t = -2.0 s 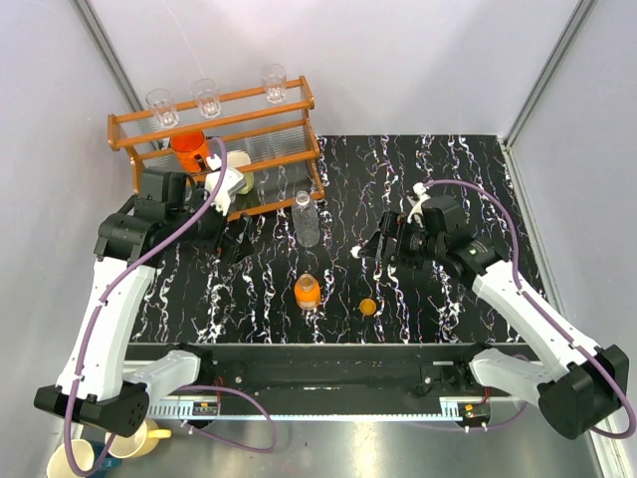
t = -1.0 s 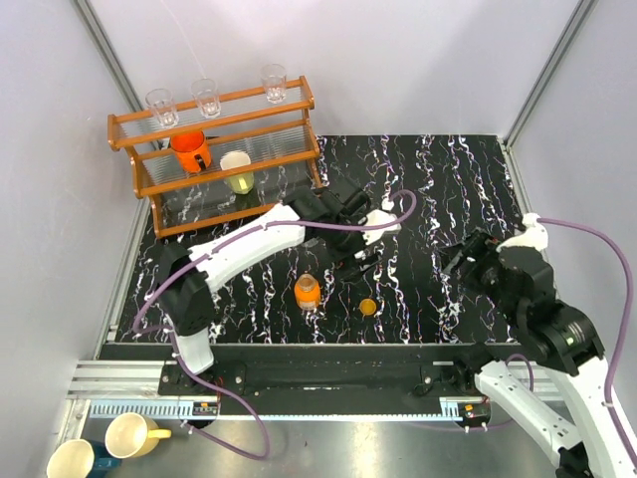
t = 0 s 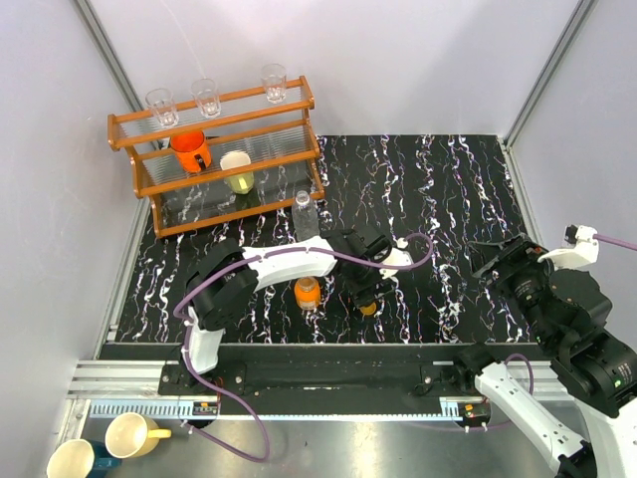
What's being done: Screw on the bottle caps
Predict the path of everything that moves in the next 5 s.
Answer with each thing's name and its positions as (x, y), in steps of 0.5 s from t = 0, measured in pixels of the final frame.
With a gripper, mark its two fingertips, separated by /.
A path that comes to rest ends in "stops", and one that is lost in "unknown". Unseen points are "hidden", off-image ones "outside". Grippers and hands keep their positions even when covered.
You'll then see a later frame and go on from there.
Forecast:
orange bottle cap: (367, 307) (366, 306) (364, 305) (365, 304) (365, 303) (365, 301) (365, 300) (365, 298) stops
robot's left gripper: (361, 283)/(369, 305) (361, 292)/(367, 309) (362, 296)/(367, 308) (363, 288)/(371, 309) (363, 286)/(372, 309) (354, 274)/(365, 290) (362, 283)/(370, 299) (361, 284)/(366, 294) (361, 289)/(366, 298) (363, 293)/(365, 296) (365, 295)/(365, 295)
robot's right gripper: (469, 242)/(494, 255) (464, 239)/(490, 251) (460, 239)/(485, 251) (453, 241)/(479, 252) (449, 241)/(475, 252) (420, 279)/(439, 288) (421, 270)/(440, 279) (427, 266)/(445, 275) (428, 265)/(446, 273) (428, 265)/(446, 273) (430, 262)/(449, 270)

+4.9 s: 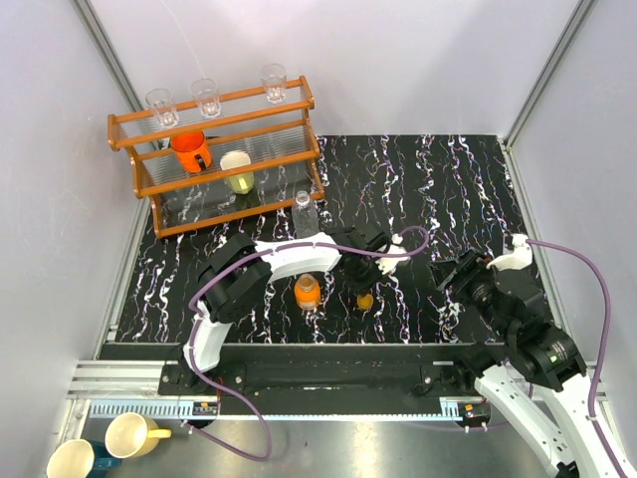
orange bottle cap: (365, 301) (372, 231) (356, 194) (348, 186) (347, 194) (343, 201) (340, 202) (339, 203) (361, 204) (369, 204) (369, 206)
robot's left gripper: (365, 295)/(365, 295) (371, 225)/(371, 225) (355, 185)/(355, 185) (348, 180)/(348, 180) (348, 189)/(348, 189) (343, 195)/(343, 195) (343, 196)/(343, 196) (345, 201)/(339, 197) (320, 195)/(305, 197) (330, 122)/(306, 151) (331, 76)/(322, 105)
robot's right gripper: (429, 263)/(448, 271) (417, 251)/(443, 245) (383, 228)/(412, 200) (346, 220)/(374, 181) (326, 216)/(356, 182) (327, 211)/(353, 184) (328, 211)/(348, 190) (329, 208)/(345, 191) (356, 207)/(372, 189) (352, 212)/(366, 193) (358, 211)/(373, 192)

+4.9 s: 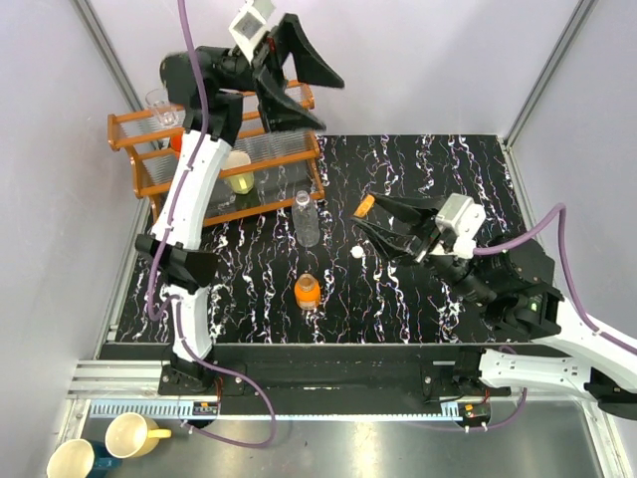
orange bottle cap: (364, 206) (407, 209) (405, 216) (401, 218) (402, 218) (403, 220) (405, 222) (409, 223) (412, 224) stops
orange juice bottle: (308, 292) (308, 292) (308, 292) (308, 292) (308, 292) (308, 292) (309, 294) (312, 297) (316, 301) (317, 303) (319, 306)
robot's left gripper: (340, 84)/(323, 121) (289, 198)/(302, 217) (284, 267)/(299, 290) (297, 263)/(312, 287) (300, 275)/(312, 300) (303, 274)/(314, 294) (307, 275)/(313, 285) (313, 275)/(317, 288) (334, 299)/(337, 312) (333, 296)/(336, 314) (334, 288)/(339, 319)
robot's right gripper: (353, 212)/(368, 193) (392, 214)/(408, 195) (391, 222)/(405, 204) (386, 224)/(400, 206) (391, 223)/(405, 205) (388, 226)/(402, 208) (393, 226)/(407, 209) (396, 226)/(411, 209) (398, 228)/(412, 212) stops

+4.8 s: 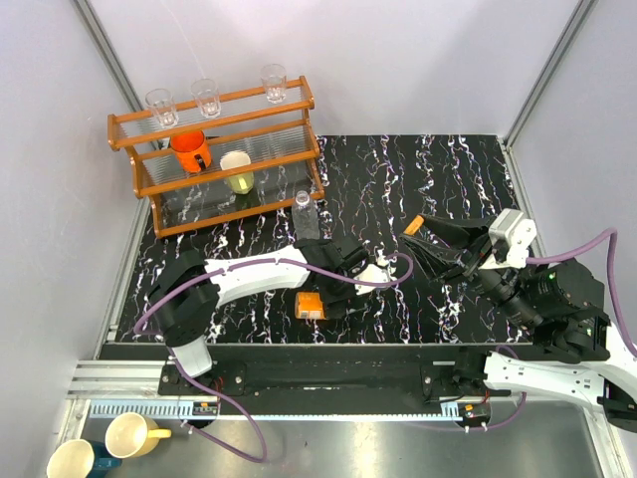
orange bottle cap: (414, 225) (413, 226) (412, 227) (410, 227) (409, 228) (412, 239) (353, 270) (335, 278) (329, 278) (327, 276) (325, 274)
orange juice bottle: (318, 306) (319, 306) (320, 307) (320, 307) (320, 304) (314, 282) (290, 272) (290, 279) stops
robot's left gripper: (335, 290)/(340, 316) (327, 281)/(333, 314) (308, 289)/(312, 321) (305, 291)/(309, 322) (305, 299)/(307, 320) (299, 276)/(304, 299) (272, 263)/(278, 291) (278, 271)/(279, 301) (282, 269)/(282, 299) stops
robot's right gripper: (400, 230)/(414, 214) (400, 231)/(414, 214) (399, 232)/(413, 216) (396, 232)/(411, 216) (394, 231)/(409, 215) (400, 244)/(413, 230) (346, 278)/(354, 261) (326, 297)/(330, 279) (324, 286)/(327, 270) stops

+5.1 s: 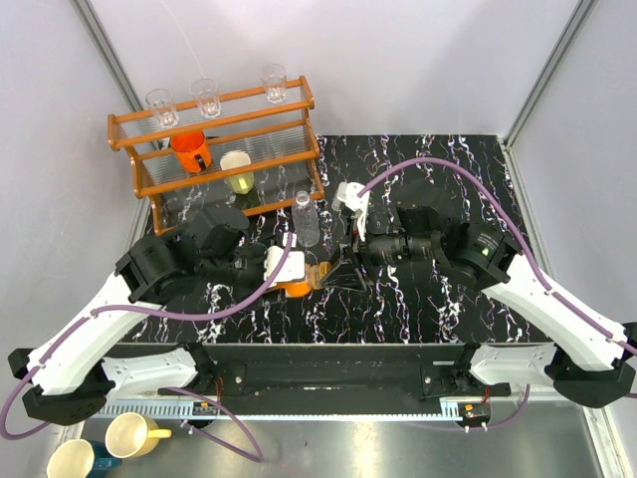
orange bottle cap: (324, 274) (322, 275) (320, 276) (317, 272) (311, 268) hidden hidden hidden (315, 229) (306, 231) (293, 238)
orange juice bottle: (296, 280) (296, 280) (296, 280) (295, 278) (291, 274) hidden hidden (300, 251) (302, 244) (299, 251) (292, 261)
robot's left gripper: (287, 270)/(287, 300) (287, 270)/(287, 300) (287, 271)/(287, 301) (282, 269)/(284, 298) (273, 267)/(276, 295) (270, 257)/(275, 286) (273, 253)/(277, 281) (296, 248)/(304, 276) (300, 243)/(310, 267) (310, 251)/(307, 282) (318, 269)/(307, 299)
robot's right gripper: (322, 279)/(326, 264) (321, 281)/(325, 266) (321, 284)/(325, 269) (315, 279)/(320, 266) (306, 275)/(311, 266) (301, 264)/(308, 260) (301, 262)/(310, 262) (294, 260)/(316, 256) (329, 274)/(344, 250) (341, 256)/(359, 211) (324, 266)/(321, 202)

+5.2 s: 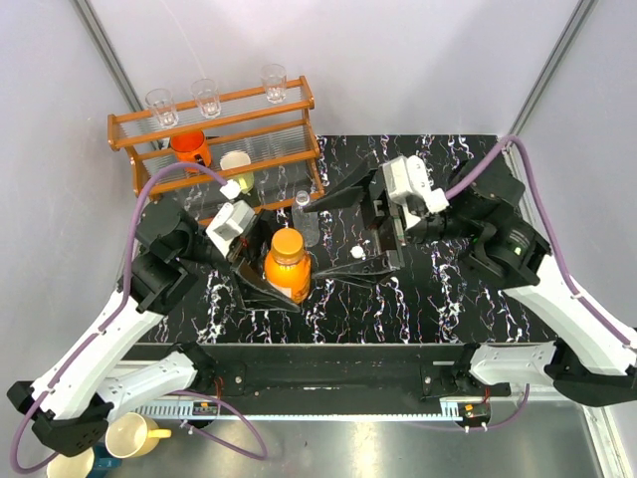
orange bottle cap: (287, 243) (282, 252) (285, 250) (283, 248) (280, 248) (277, 235) (275, 208) (273, 204) (274, 216) (275, 255) (273, 261)
orange juice bottle: (287, 267) (284, 274) (286, 272) (285, 271) (283, 270) (281, 255) (276, 224) (272, 220) (277, 232) (278, 277) (276, 282)
robot's left gripper: (315, 275)/(301, 306) (312, 280)/(297, 312) (313, 278)/(299, 309) (313, 276)/(299, 307) (311, 274)/(298, 306) (307, 254)/(303, 286) (289, 219)/(301, 245) (283, 219)/(297, 243) (302, 240)/(304, 269) (305, 282)/(293, 312) (303, 290)/(288, 320)
robot's right gripper: (312, 271)/(304, 209) (291, 271)/(273, 213) (285, 272)/(267, 224) (284, 267)/(270, 235) (278, 260)/(268, 236) (272, 244)/(267, 222) (267, 212)/(272, 196) (255, 222)/(274, 193) (280, 236)/(301, 193) (287, 281)/(285, 223) (276, 301)/(264, 246)

